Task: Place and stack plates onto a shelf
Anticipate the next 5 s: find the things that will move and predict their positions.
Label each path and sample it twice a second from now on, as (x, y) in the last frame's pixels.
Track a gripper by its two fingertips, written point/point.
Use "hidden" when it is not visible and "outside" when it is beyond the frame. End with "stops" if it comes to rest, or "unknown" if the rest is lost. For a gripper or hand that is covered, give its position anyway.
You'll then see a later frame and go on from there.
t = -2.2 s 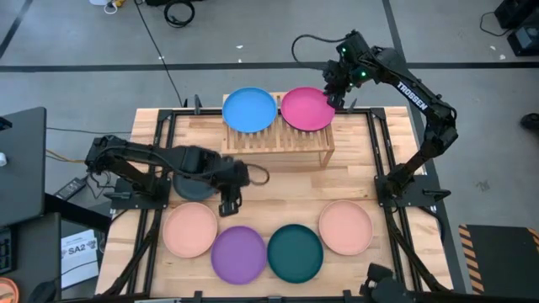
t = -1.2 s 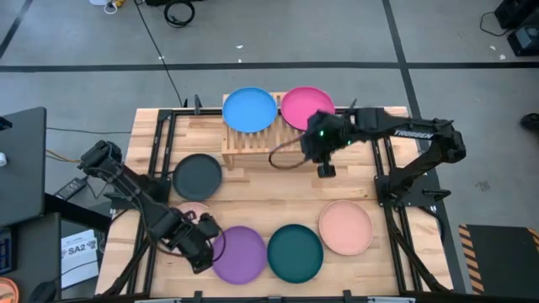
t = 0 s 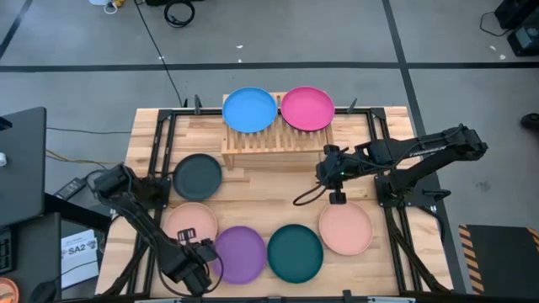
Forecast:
light pink plate: (190, 230) (190, 230) (190, 230) (188, 226) (185, 224) (196, 225) (220, 213) (243, 201) (260, 193) (277, 193) (286, 184)
robot's left gripper: (196, 255)/(198, 261) (196, 254)/(198, 259) (196, 252)/(197, 257) (194, 251)/(194, 252) (188, 248)/(188, 248) (192, 254)/(192, 255) (212, 247)/(212, 247) (235, 226)/(235, 226) (249, 214)/(249, 214) (263, 214)/(263, 214) (268, 206)/(268, 206)
robot's right gripper: (317, 183)/(317, 177) (317, 183)/(317, 178) (317, 183)/(317, 178) (317, 183)/(317, 178) (317, 183)/(317, 178) (317, 183)/(317, 178) (317, 183)/(317, 178) (317, 184)/(317, 178) (323, 192)/(323, 187) (332, 201)/(332, 195) (341, 205)/(341, 200)

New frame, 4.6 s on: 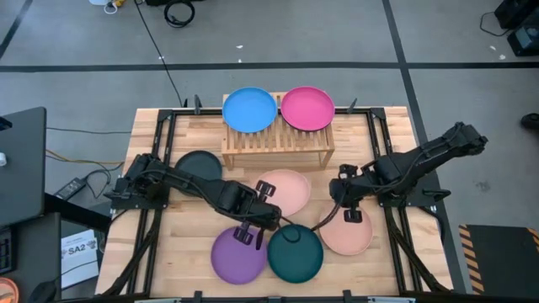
light pink plate: (281, 194) (288, 180) (290, 150) (267, 114) (257, 109) (251, 112) stops
robot's left gripper: (266, 214)/(266, 214) (271, 202)/(271, 202) (273, 173)/(273, 173) (256, 139)/(256, 139) (250, 131)/(250, 131) (246, 132)/(246, 132) (248, 130)/(248, 132) (248, 128)/(248, 134) (248, 126)/(248, 136) stops

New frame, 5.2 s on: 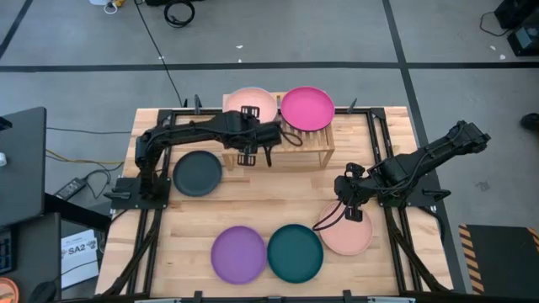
dark gray plate: (197, 173) (197, 173) (197, 173) (197, 173) (197, 173) (197, 173) (197, 173) (197, 173) (198, 172) (202, 174) (212, 181)
robot's left gripper: (253, 130)/(253, 140) (257, 146)/(256, 156) (246, 168)/(248, 179) (226, 175)/(227, 186) (198, 184)/(202, 193) (201, 188)/(205, 197) (202, 188)/(206, 196) (203, 190)/(205, 195) (205, 193)/(205, 194) (209, 194)/(209, 195) (221, 196)/(222, 197)

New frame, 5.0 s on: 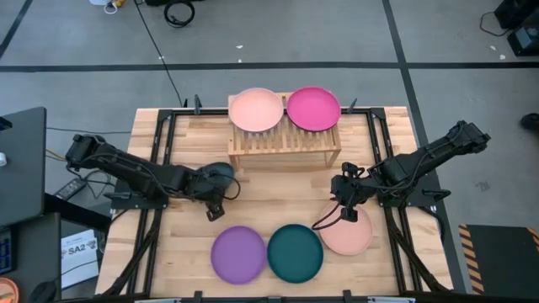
dark gray plate: (212, 181) (226, 189) (240, 196) (252, 196) (258, 196) (257, 198) (255, 201) (256, 203) (255, 202) (255, 201) (256, 196)
robot's left gripper: (221, 196)/(222, 197) (232, 202)/(232, 202) (236, 213)/(236, 214) (245, 216)/(245, 216) (247, 216)/(247, 216) (246, 216)/(246, 217) (247, 216)/(246, 217) (247, 215)/(247, 216) stops
robot's right gripper: (331, 199)/(331, 194) (331, 199)/(331, 194) (325, 201)/(325, 196) (303, 197)/(302, 190) (294, 191)/(292, 185) (284, 196)/(281, 190) (282, 203)/(279, 198) (281, 202)/(280, 201) (281, 202)/(280, 201) (280, 201)/(279, 199) (281, 203)/(277, 196)

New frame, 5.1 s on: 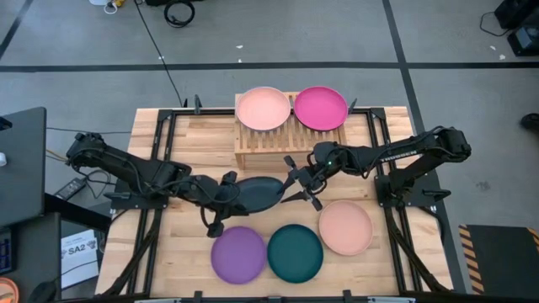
dark gray plate: (257, 194) (260, 195) (262, 192) (264, 188) (272, 185) (287, 165) (306, 133) (323, 104) (325, 100) (321, 101) (320, 104)
robot's left gripper: (250, 211)/(250, 212) (251, 208)/(251, 209) (252, 203)/(251, 209) (252, 199)/(251, 209) (255, 194)/(254, 204) stops
robot's right gripper: (281, 203)/(277, 196) (280, 202)/(279, 200) (281, 203)/(281, 202) (282, 202)/(282, 201) (291, 201)/(291, 200) (305, 197)/(305, 196) (317, 174)/(317, 174) (324, 134)/(324, 134) (323, 123)/(323, 122) (318, 125)/(318, 125) (317, 126)/(317, 125)

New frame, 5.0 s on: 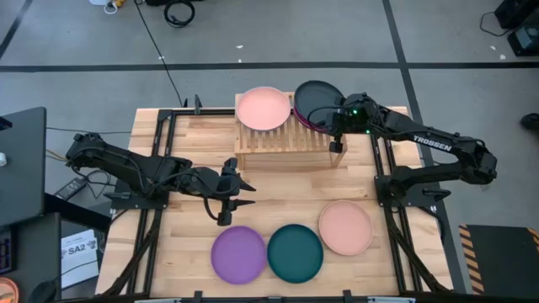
robot's left gripper: (256, 191)/(255, 202) (256, 191)/(255, 202) (256, 191)/(255, 202) (256, 191)/(255, 202) (256, 191)/(255, 202) (256, 191)/(255, 202) (256, 191)/(255, 202) (256, 192)/(255, 202) (256, 196)/(256, 205) (255, 204)/(256, 213) (251, 218)/(252, 227)
robot's right gripper: (317, 126)/(317, 125) (317, 126)/(317, 125) (317, 127)/(318, 122) (319, 125)/(320, 120) (319, 123)/(321, 117) (319, 124)/(321, 117) (320, 123)/(322, 115) (320, 128)/(321, 119) (322, 164)/(318, 155) (326, 191)/(320, 184) (319, 203)/(313, 195)

